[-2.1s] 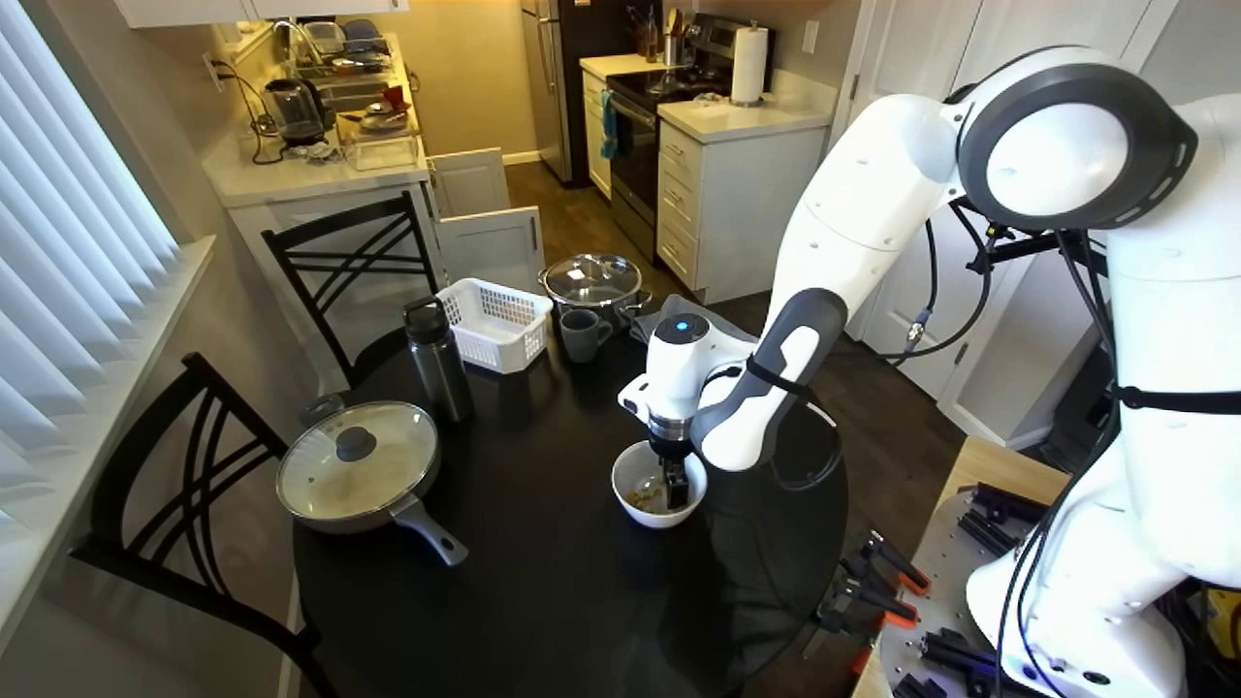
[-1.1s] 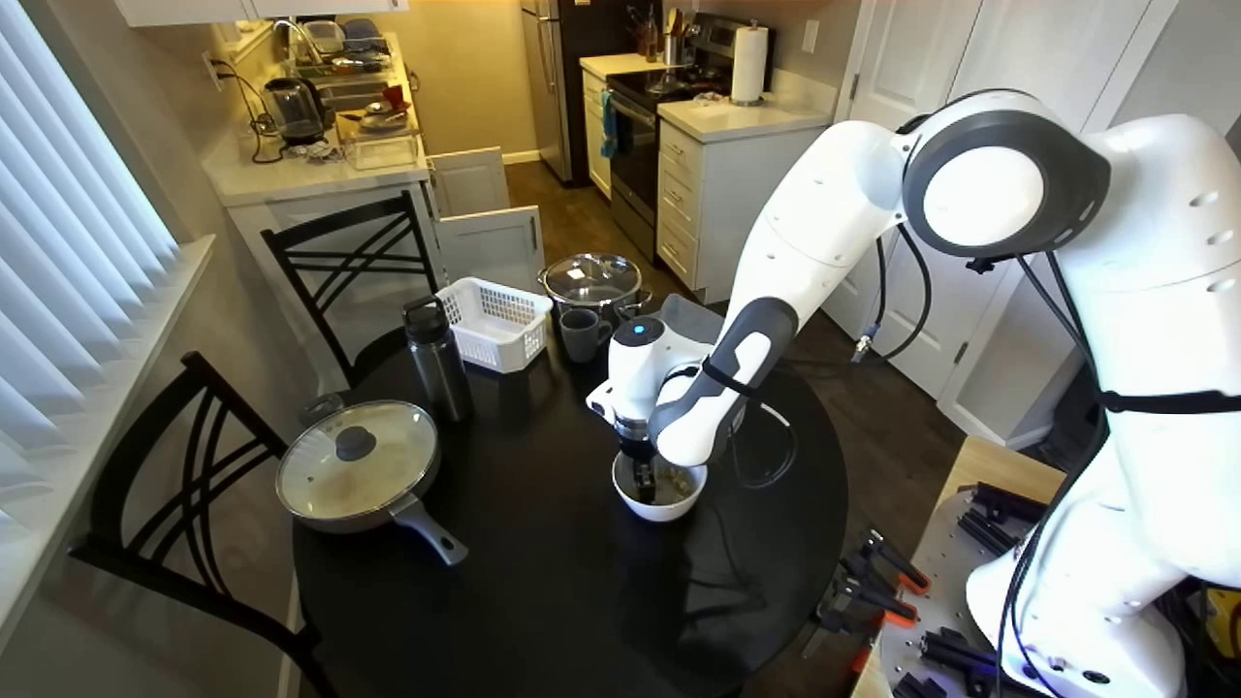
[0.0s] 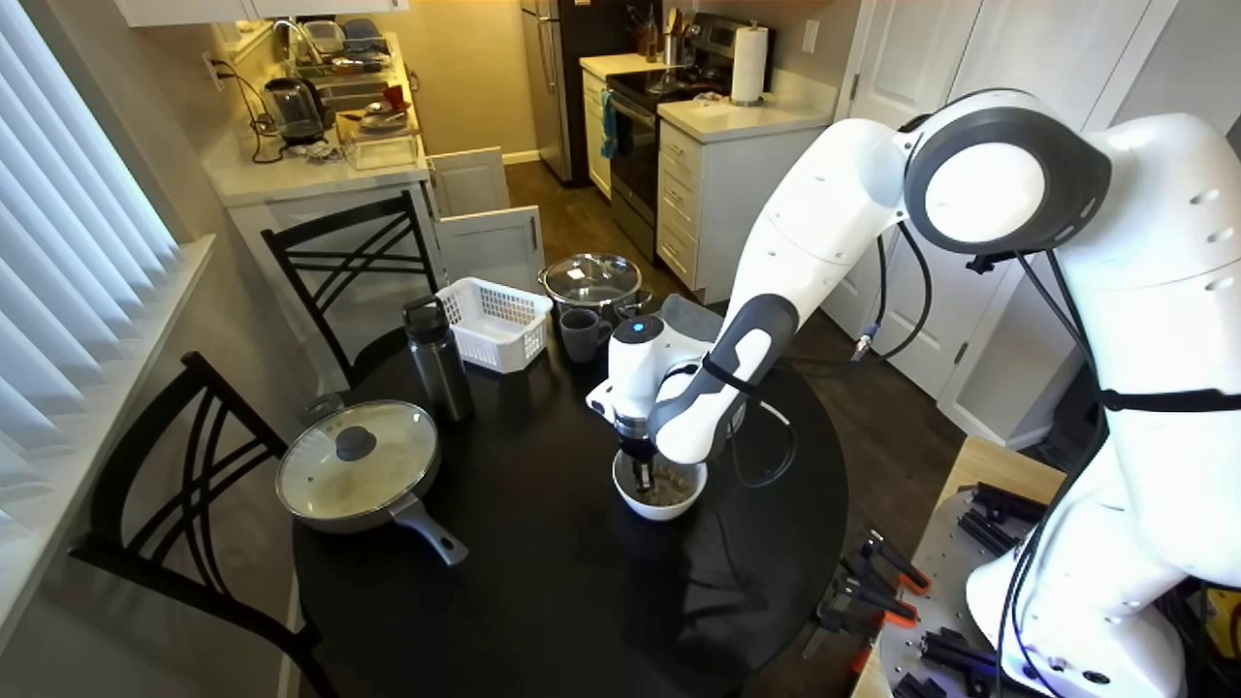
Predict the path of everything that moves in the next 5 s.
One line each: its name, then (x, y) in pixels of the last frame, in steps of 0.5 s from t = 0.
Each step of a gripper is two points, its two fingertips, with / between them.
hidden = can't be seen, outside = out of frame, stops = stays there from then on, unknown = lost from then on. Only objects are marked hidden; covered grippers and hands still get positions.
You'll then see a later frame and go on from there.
clump of yellow cereal pieces: (642, 489) (650, 450) (658, 412) (666, 408) (674, 408) (682, 409) (684, 410) (686, 411) hidden hidden hidden
gripper: (643, 488)/(643, 488) (637, 454)/(637, 455) (654, 409)/(654, 409) (682, 379)/(682, 379) (684, 378)/(684, 379) (684, 378)/(685, 388) (673, 390)/(674, 420) (664, 391)/(666, 431) (680, 407)/(687, 445) (685, 436)/(694, 473) (679, 450)/(688, 485)

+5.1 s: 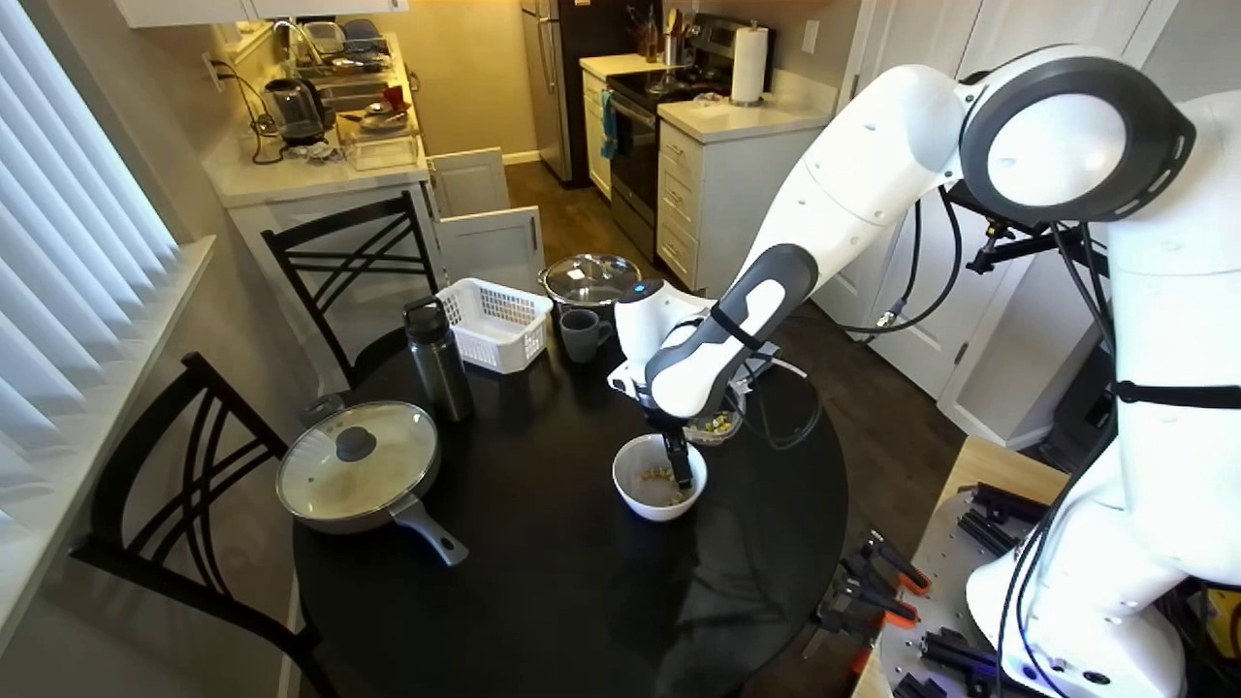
gripper: (677, 449)/(685, 485) (670, 441)/(678, 475) (655, 432)/(664, 467) (646, 442)/(656, 477) (654, 445)/(664, 480) (661, 456)/(671, 490) (658, 458)/(670, 492) (660, 457)/(673, 488) (662, 459)/(668, 472) (676, 470)/(677, 470) (679, 467)/(679, 467)

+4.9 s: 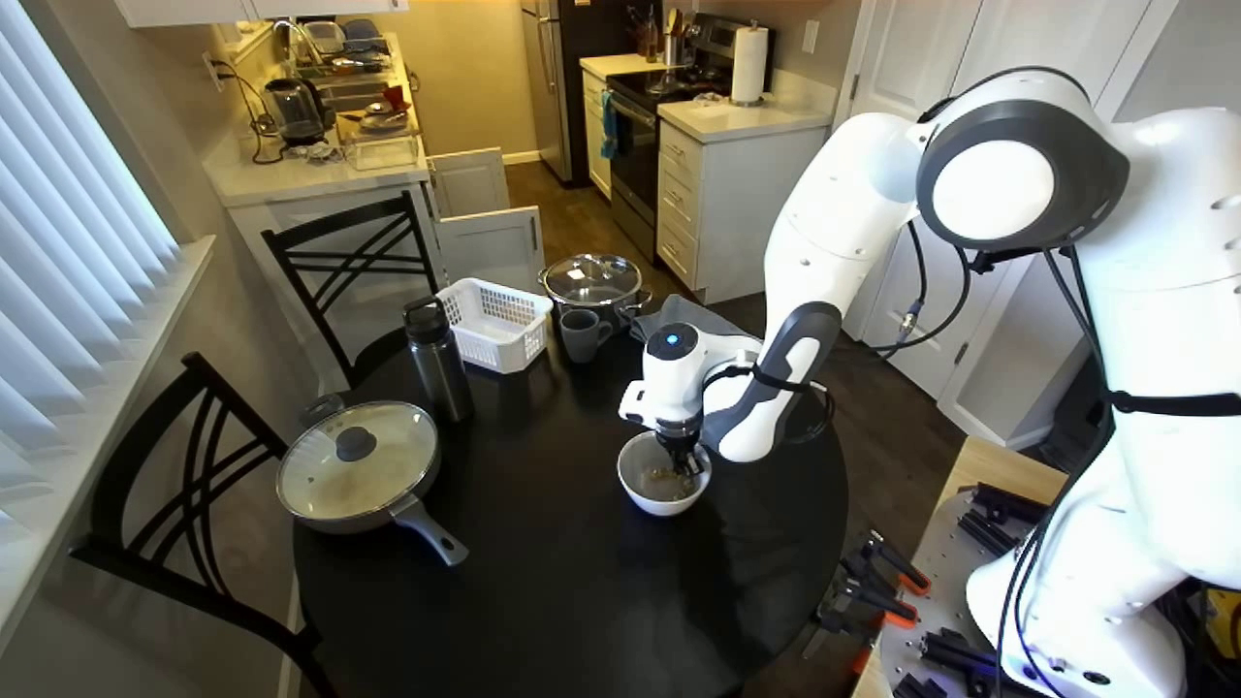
clump of yellow cereal pieces: (681, 479) (681, 479) (681, 479) (681, 480) (681, 481) (683, 482) (679, 478) (664, 464) (650, 446) (650, 416) (672, 392)
gripper: (680, 469)/(680, 469) (667, 455)/(668, 455) (660, 453)/(661, 456) (668, 459)/(679, 480) (672, 459)/(691, 493) (685, 473)/(694, 490) (687, 474)/(691, 480) (665, 454)/(669, 461) (654, 443)/(657, 450) (655, 413)/(657, 420) (680, 387)/(682, 394)

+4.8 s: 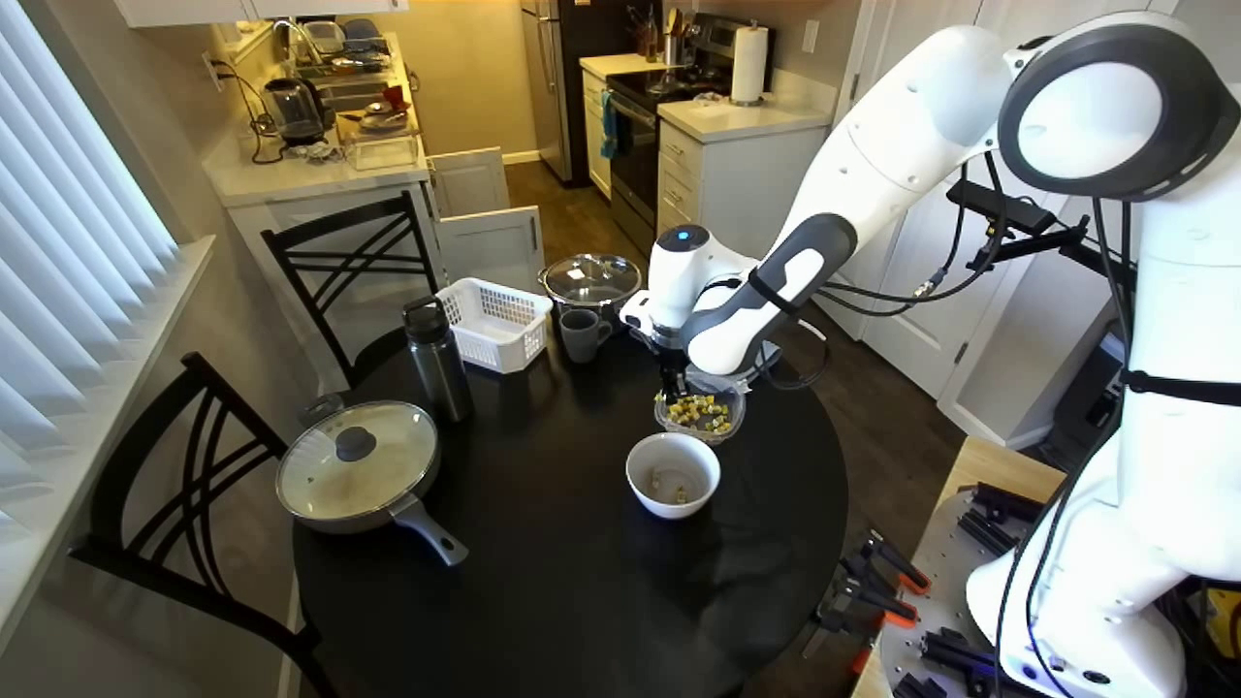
clump of yellow cereal pieces: (663, 397) (685, 387) (688, 407) (692, 411) (692, 411) hidden hidden hidden hidden hidden hidden
gripper: (669, 395)/(672, 402) (689, 383)/(691, 390) (686, 374)/(693, 398) (659, 393)/(669, 429) (651, 425)/(661, 456) (661, 442)/(672, 470) (670, 458)/(679, 483) (653, 460)/(662, 485) (647, 463)/(658, 488) (649, 459)/(660, 480) (661, 469)/(670, 486)

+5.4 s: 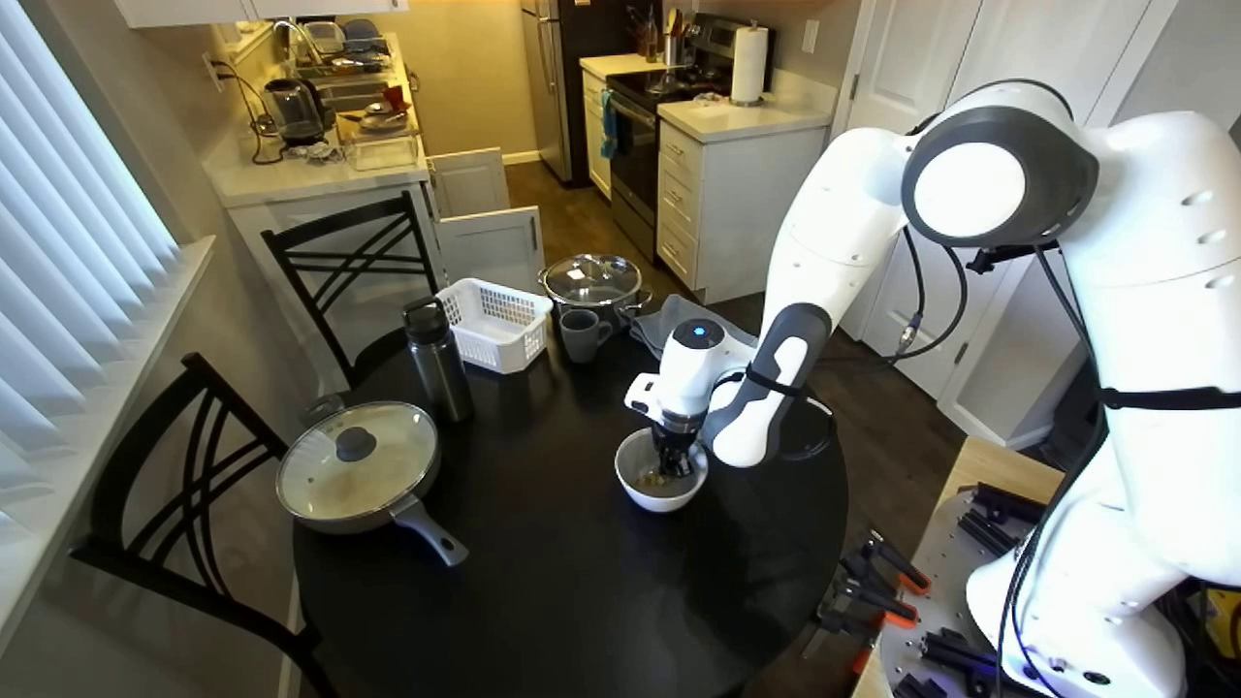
gripper: (665, 472)/(666, 474) (657, 470)/(657, 471) (639, 460)/(639, 461) (640, 446)/(640, 446) (651, 402)/(651, 402) (658, 423)/(659, 424) (666, 449)/(666, 450) (666, 458)/(667, 459) (658, 460)/(664, 469) (653, 451)/(670, 476) (651, 449)/(672, 479)

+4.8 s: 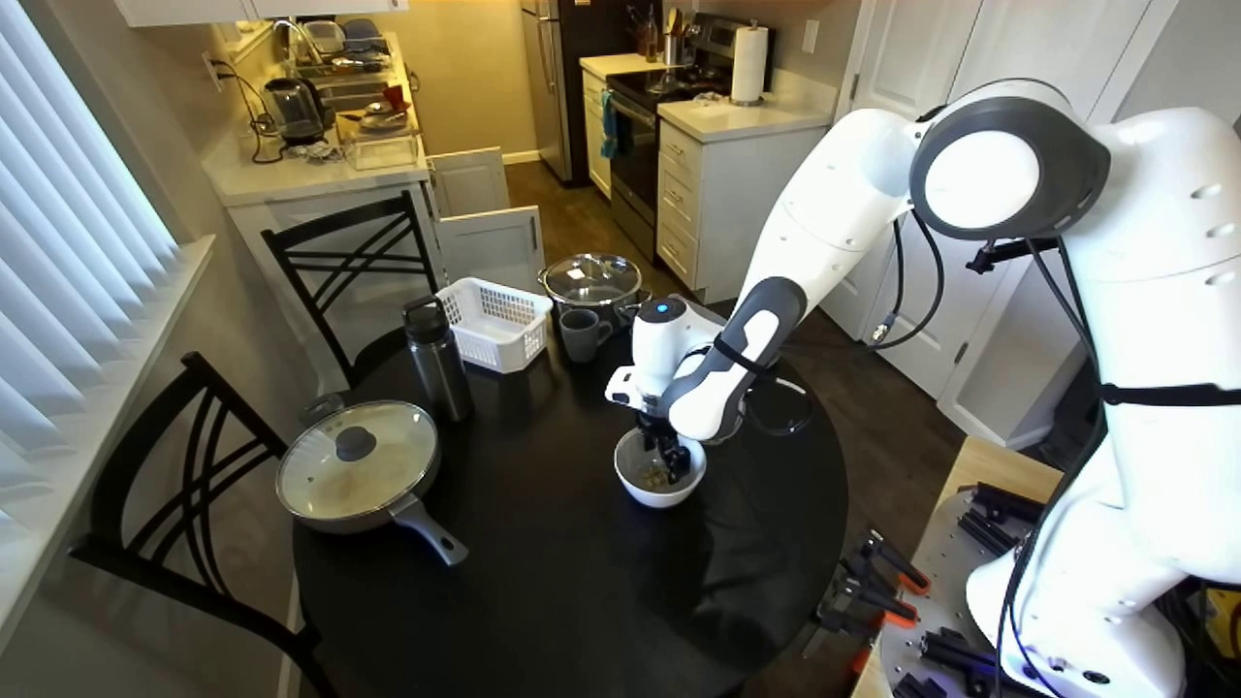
gripper: (652, 450)/(673, 480) (650, 449)/(667, 473) (658, 459)/(664, 467) (661, 458)/(666, 464) (666, 460)/(667, 462) (675, 463)/(676, 464) (668, 442)/(669, 443) (659, 436)/(660, 438) (666, 448)/(667, 450) (669, 452)/(676, 463) (670, 458)/(679, 471)

